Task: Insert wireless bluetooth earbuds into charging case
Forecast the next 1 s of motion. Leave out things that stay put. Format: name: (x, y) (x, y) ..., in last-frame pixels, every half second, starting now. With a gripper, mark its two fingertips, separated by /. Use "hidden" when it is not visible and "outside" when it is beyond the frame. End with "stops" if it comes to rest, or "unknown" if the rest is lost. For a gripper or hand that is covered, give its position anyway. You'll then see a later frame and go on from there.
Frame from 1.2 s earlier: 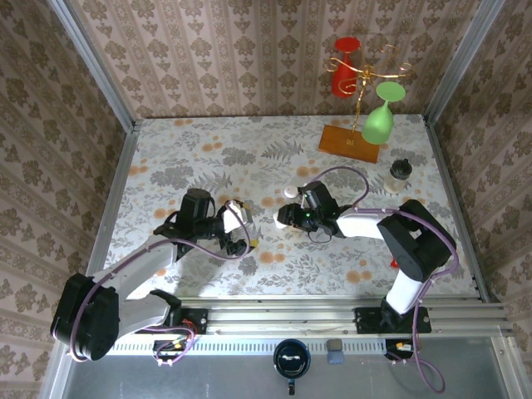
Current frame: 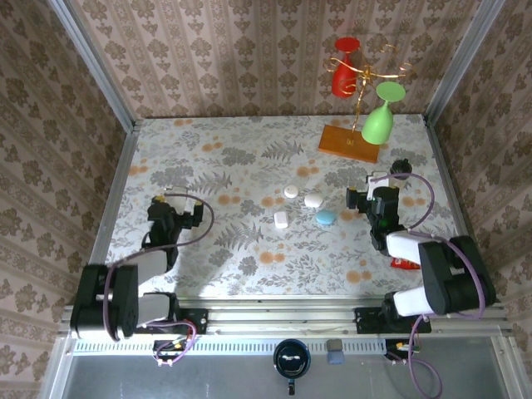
robot's left gripper: (166, 196)/(196, 200) (164, 188)/(193, 190) (161, 187)/(191, 187)

